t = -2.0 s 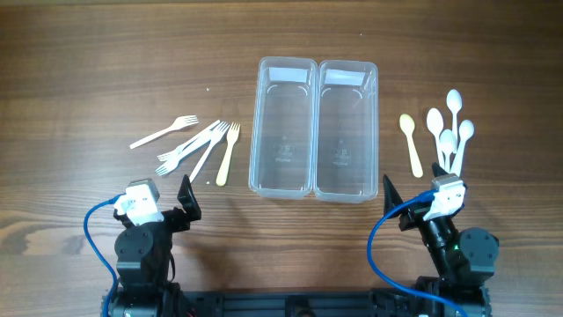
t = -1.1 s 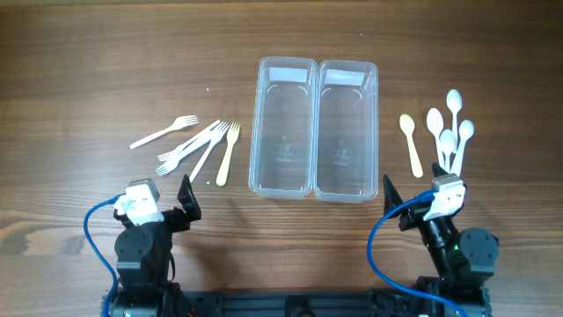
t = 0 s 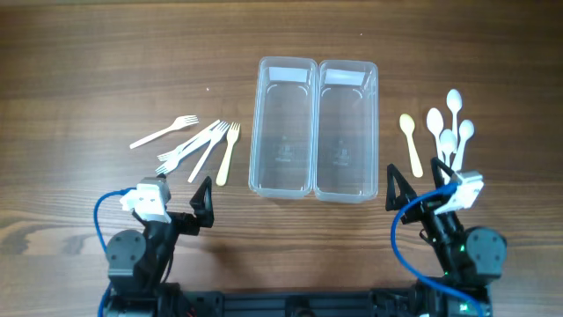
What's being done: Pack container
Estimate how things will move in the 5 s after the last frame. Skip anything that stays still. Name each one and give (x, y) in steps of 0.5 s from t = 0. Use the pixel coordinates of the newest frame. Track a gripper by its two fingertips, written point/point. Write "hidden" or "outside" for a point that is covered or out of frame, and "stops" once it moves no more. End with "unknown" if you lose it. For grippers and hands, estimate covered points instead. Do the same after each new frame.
yellow plastic spoon: (411, 145) (411, 145) (411, 145) (411, 145) (411, 145) (412, 145) (415, 141) (403, 124) (349, 117) (333, 120) (326, 125)
robot's left gripper: (164, 174)/(207, 178) (152, 153)/(196, 148) (150, 147)/(194, 140) stops
robot's right gripper: (391, 165)/(431, 158) (405, 88)/(448, 92) (404, 96)/(444, 104) (398, 133)/(431, 142) (402, 147)/(419, 150) (411, 150)/(421, 151) (410, 148)/(415, 149) (412, 110)/(416, 111) (342, 115)/(346, 115) (323, 116)/(344, 116) (446, 82)/(475, 94)

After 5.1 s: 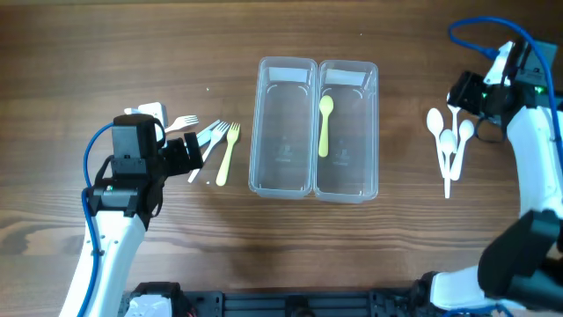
white plastic spoon: (438, 141) (434, 141) (429, 140) (426, 140) (407, 120) (389, 101) (368, 97) (342, 118) stops
robot's right gripper: (452, 93)/(479, 104) (430, 141)/(444, 145) (426, 144)/(436, 146) (420, 141)/(428, 143) (422, 141)/(424, 142) (417, 108)/(419, 109) (346, 106)/(351, 106) (374, 90)/(393, 92) (468, 115)/(488, 123) (457, 150)/(472, 155) (445, 161)/(461, 167)

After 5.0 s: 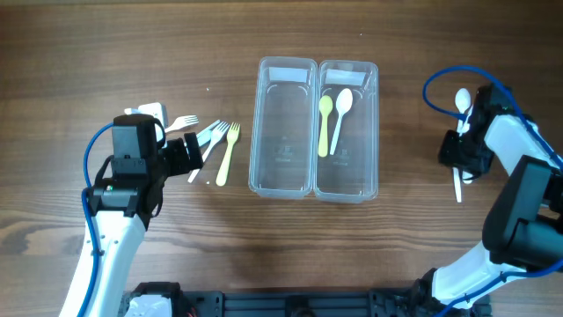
white plastic spoon: (455, 166) (447, 171) (442, 118) (352, 137) (332, 141) stops
white plastic spoon: (461, 119) (461, 119) (461, 119) (461, 119) (461, 119) (461, 119) (461, 119) (450, 110) (433, 96) (402, 91) (333, 117)
robot's right gripper: (445, 161)/(461, 167) (447, 169)/(448, 169) (443, 117)/(444, 117) (343, 110)/(344, 110) (403, 79)/(421, 82) (461, 99)/(481, 106) (452, 107)/(471, 110) (451, 119)/(460, 121) (445, 128)/(446, 129) (404, 77)/(405, 78) (333, 118)/(342, 118)

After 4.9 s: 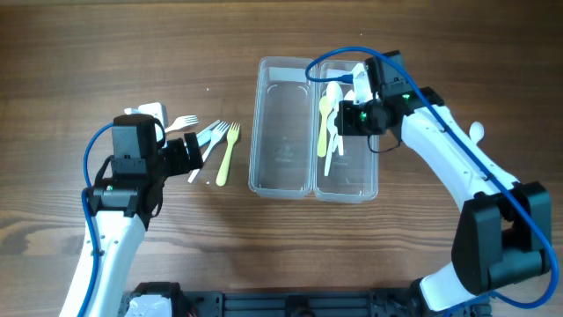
white plastic spoon: (334, 115) (327, 126) stops
white wide-handled plastic spoon: (472, 152) (472, 152) (472, 152) (472, 152) (471, 152) (438, 129) (379, 107) (352, 136) (340, 147) stops
robot's left gripper: (150, 147)/(194, 141) (150, 147)/(194, 141) (150, 147)/(194, 141) (150, 147)/(194, 141) (150, 147)/(194, 141) (150, 147)/(194, 141) (150, 147)/(194, 141) (151, 147)/(195, 141) (176, 147)/(217, 145) (172, 144)/(211, 146) (204, 150)/(226, 159)
robot's right gripper: (337, 122)/(339, 122) (418, 75)/(440, 81) (478, 127)/(497, 139) (464, 152)/(479, 161) (469, 158)/(476, 162) (452, 126)/(456, 128) (346, 124)/(351, 123) (342, 86)/(367, 82) (440, 83)/(471, 97) (436, 90)/(464, 105) (436, 92)/(463, 107)

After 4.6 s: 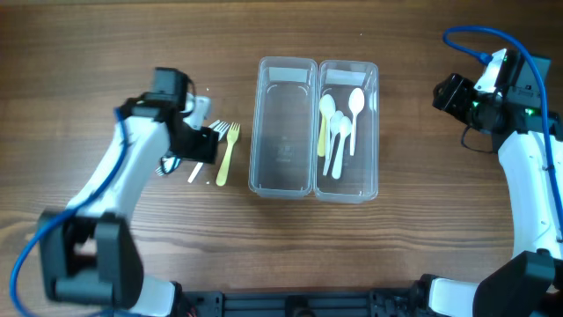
white plastic fork: (209, 151) (209, 151) (209, 151) (209, 153) (209, 158) (232, 137) (270, 104) (278, 132) stops
robot's left gripper: (186, 147)/(215, 152) (204, 150)/(225, 159) (206, 148)/(220, 158) (202, 149)/(217, 159) (209, 155)/(210, 155) (205, 125)/(205, 125) (276, 109)/(278, 110) (266, 121)/(292, 122) (206, 117)/(247, 120) (214, 150)/(237, 158) (221, 162)/(231, 165)
robot's right gripper: (437, 90)/(464, 105) (436, 92)/(463, 107) (436, 92)/(463, 107) (436, 92)/(462, 107) (436, 93)/(462, 107) (436, 93)/(462, 107) (436, 93)/(462, 107) (433, 91)/(466, 109) (446, 88)/(485, 110) stops

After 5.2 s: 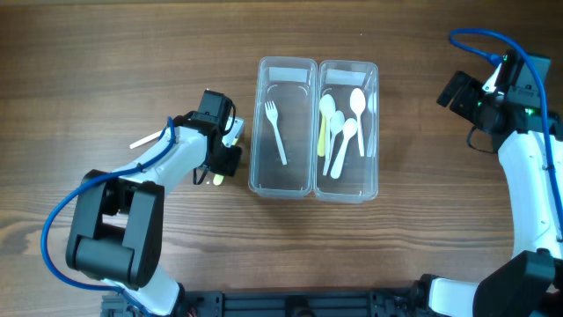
yellow plastic fork: (230, 155) (231, 158) (232, 160) (233, 161) (231, 160) (230, 162) (232, 166) (237, 167) (237, 167) (236, 167) (233, 170)
robot's left gripper: (224, 163)/(228, 164) (223, 165)/(226, 167) (219, 166)/(229, 169) (223, 156)/(237, 161) (231, 158)/(231, 158) (230, 158)/(231, 159) (227, 165)/(229, 165) (225, 167)/(230, 168) (230, 157)/(239, 156) (229, 159)/(239, 157) (230, 161)/(233, 160)

